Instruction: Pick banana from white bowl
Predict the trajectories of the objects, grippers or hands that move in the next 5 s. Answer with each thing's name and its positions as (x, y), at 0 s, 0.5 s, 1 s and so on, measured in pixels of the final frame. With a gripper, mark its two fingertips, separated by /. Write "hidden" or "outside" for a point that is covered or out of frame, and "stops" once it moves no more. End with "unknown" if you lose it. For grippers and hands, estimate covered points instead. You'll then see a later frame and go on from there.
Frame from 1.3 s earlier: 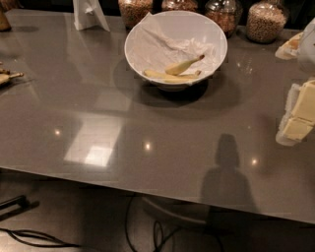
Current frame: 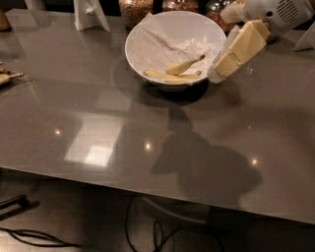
robot gripper with beige fingers: (213, 79)/(223, 16) (210, 77)/(221, 16) (203, 69)/(222, 11) (195, 59)/(221, 9) (188, 53)/(211, 15) (184, 60)/(203, 28) (181, 66)/(194, 42) (180, 69)/(191, 49) (182, 74)/(187, 60) stops

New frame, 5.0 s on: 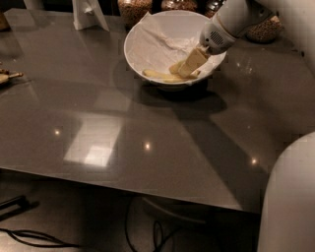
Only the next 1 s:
yellow banana: (186, 65) (190, 61) (191, 62)
robot gripper with beige fingers: (182, 74)/(187, 62) (189, 68)/(194, 56) (192, 70)/(198, 56)

